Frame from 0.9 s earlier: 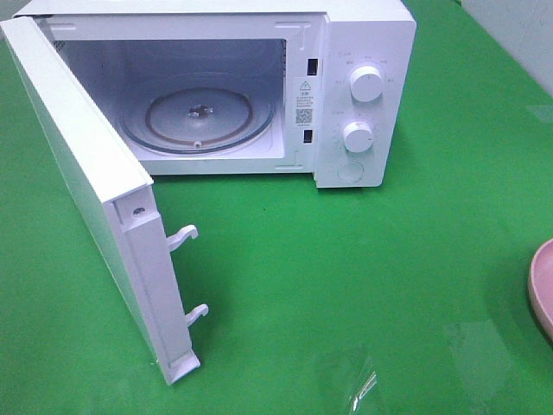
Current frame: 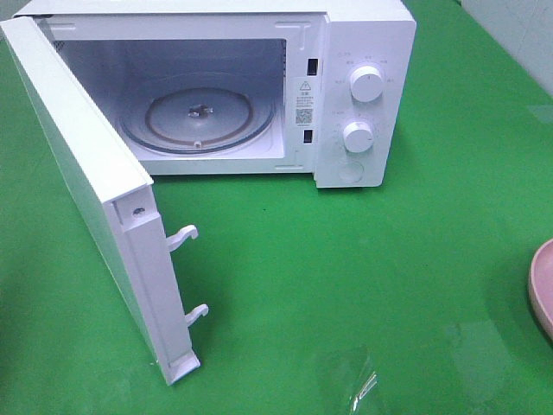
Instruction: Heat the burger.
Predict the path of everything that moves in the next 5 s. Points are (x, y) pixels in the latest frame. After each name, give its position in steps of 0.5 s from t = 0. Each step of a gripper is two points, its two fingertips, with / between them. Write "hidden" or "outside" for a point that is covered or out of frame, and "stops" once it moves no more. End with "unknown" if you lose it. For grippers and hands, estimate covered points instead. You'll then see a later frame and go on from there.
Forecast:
white microwave door: (100, 190) (100, 190) (100, 190) (138, 164) (171, 126) (179, 110) stops
black gripper: outside outside (51, 167)/(43, 124) (89, 156)/(79, 117) (150, 140)/(136, 104) (206, 128)/(187, 95) (256, 123)/(235, 93) (293, 127)/(272, 101) (266, 185)/(259, 160) (208, 272)/(215, 231) outside

